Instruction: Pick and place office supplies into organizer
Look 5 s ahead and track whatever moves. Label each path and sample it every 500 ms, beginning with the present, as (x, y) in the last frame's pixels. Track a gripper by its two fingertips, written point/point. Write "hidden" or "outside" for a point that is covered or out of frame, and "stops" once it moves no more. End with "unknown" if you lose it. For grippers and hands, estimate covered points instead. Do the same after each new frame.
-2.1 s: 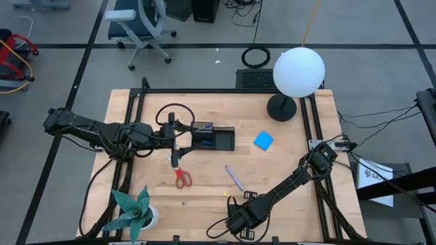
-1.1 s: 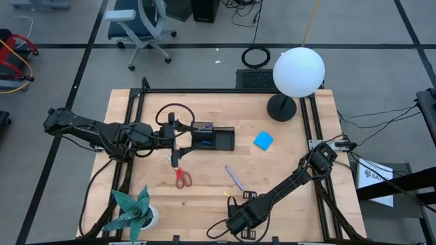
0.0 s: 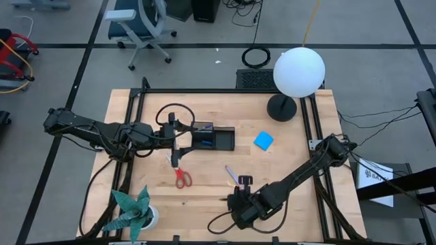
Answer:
black pen: (230, 200) (223, 176) (226, 156) (225, 145) (224, 142) (221, 143) (218, 146) (216, 146) (216, 145) (215, 147) (213, 154)
robot's left gripper: (198, 130)/(200, 146) (198, 130)/(200, 146) (198, 130)/(200, 146) (199, 130)/(201, 146) (202, 130)/(203, 146) (213, 133)/(214, 149) (219, 134)/(219, 150) (221, 135)/(221, 151) (221, 143)/(221, 144) (220, 144)/(220, 145) (217, 147)/(217, 149)
robot's right gripper: (236, 200)/(236, 199) (223, 176)/(223, 176) (225, 155)/(225, 154) (223, 146)/(223, 145) (223, 141)/(223, 141) (220, 146)/(220, 146) (220, 147)/(220, 146) (217, 148)/(217, 148) (217, 148)/(216, 147) (220, 148)/(220, 142) (230, 153)/(230, 149)

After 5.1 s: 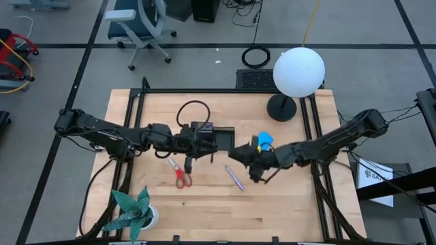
black pen: (213, 155) (211, 160) (213, 161) (214, 161) (215, 163) (215, 163) (216, 162) (217, 162) (218, 163) (221, 158) (226, 148)
robot's left gripper: (217, 148)/(217, 150) (217, 152)/(216, 153) (217, 151)/(217, 152) (220, 152)/(220, 153) (220, 153)/(220, 154) (220, 154)/(220, 155) (221, 153)/(221, 154) (222, 154)/(222, 155) (222, 153)/(222, 154) (223, 146)/(223, 153) (218, 138)/(217, 146)
robot's right gripper: (229, 155)/(229, 151) (220, 158)/(219, 161) (216, 165)/(216, 167) (215, 166)/(215, 169) (217, 162)/(216, 164) (218, 162)/(217, 167) (215, 159)/(213, 165) (212, 161)/(211, 166) (212, 164)/(212, 165) (215, 161)/(215, 162) (218, 156)/(218, 156)

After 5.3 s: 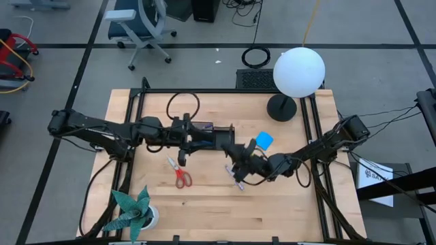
black pen: (228, 142) (223, 133) (220, 127) (220, 126) (212, 125) (203, 126) stops
robot's left gripper: (211, 135)/(210, 143) (196, 132)/(196, 139) (196, 132)/(197, 138) (196, 132)/(197, 138) (202, 133)/(202, 139) stops
robot's right gripper: (222, 145)/(222, 144) (217, 138)/(217, 137) (222, 123)/(222, 122) (222, 121)/(222, 120) (211, 120)/(211, 120) (203, 124)/(203, 123) (203, 124)/(204, 121) (203, 125)/(203, 120) (208, 127)/(208, 122) (219, 139)/(218, 134) (220, 151)/(219, 146)

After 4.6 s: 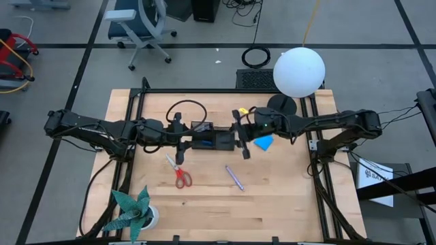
robot's left gripper: (202, 135)/(203, 141) (202, 136)/(203, 142) (201, 138)/(201, 144) (201, 142)/(200, 148) (202, 148)/(201, 154) (202, 143)/(202, 149) (193, 104)/(196, 106) (184, 86)/(187, 87) stops
robot's right gripper: (220, 142)/(218, 137) (220, 152)/(219, 147) (220, 151)/(219, 146) (220, 152)/(220, 147) (223, 156)/(223, 151) (227, 156)/(227, 151) (229, 155)/(229, 151) (231, 153)/(232, 148) (231, 153)/(232, 149) (233, 162)/(234, 158) (236, 178)/(237, 175)

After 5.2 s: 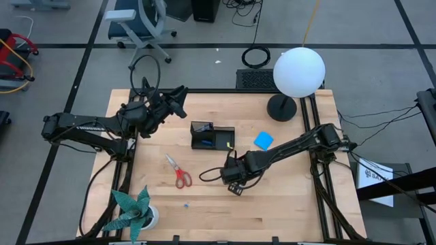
light purple marker: (234, 178) (234, 178) (234, 178) (234, 178) (235, 177) (235, 174) (229, 159) (227, 149) (227, 140) stops
robot's left gripper: (184, 86)/(188, 88) (184, 86)/(188, 88) (184, 86)/(188, 88) (184, 86)/(188, 88) (184, 86)/(188, 88) (184, 86)/(188, 88) (184, 86)/(188, 88) (184, 86)/(188, 88) (184, 86)/(188, 88) (197, 109)/(200, 113) (209, 125)/(209, 131)
robot's right gripper: (240, 177)/(242, 174) (234, 180)/(236, 177) (234, 181)/(236, 178) (234, 179)/(236, 176) (236, 179)/(236, 179) (235, 178)/(235, 178) (228, 157)/(229, 156) (227, 142)/(227, 141) (226, 139)/(226, 138) stops

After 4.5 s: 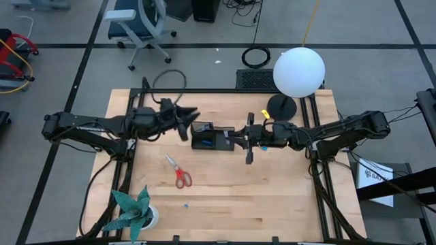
light purple marker: (227, 137) (227, 138) (227, 140) (227, 140) (223, 142) (223, 142) (222, 143) (221, 146) (217, 153) stops
robot's left gripper: (197, 109)/(200, 113) (209, 125)/(209, 131) (209, 135)/(208, 141) (216, 133)/(216, 140) (218, 133)/(218, 140) (224, 136)/(223, 142) (225, 137)/(224, 143) (224, 142)/(224, 143) (218, 150)/(218, 151) stops
robot's right gripper: (226, 136)/(226, 135) (226, 137)/(226, 136) (226, 140)/(226, 139) (226, 141)/(226, 140) (223, 142)/(223, 141) (221, 143)/(221, 142) (221, 143)/(221, 142) (222, 144)/(221, 141) (230, 152)/(229, 148) (233, 163)/(234, 163) (226, 157)/(224, 165)

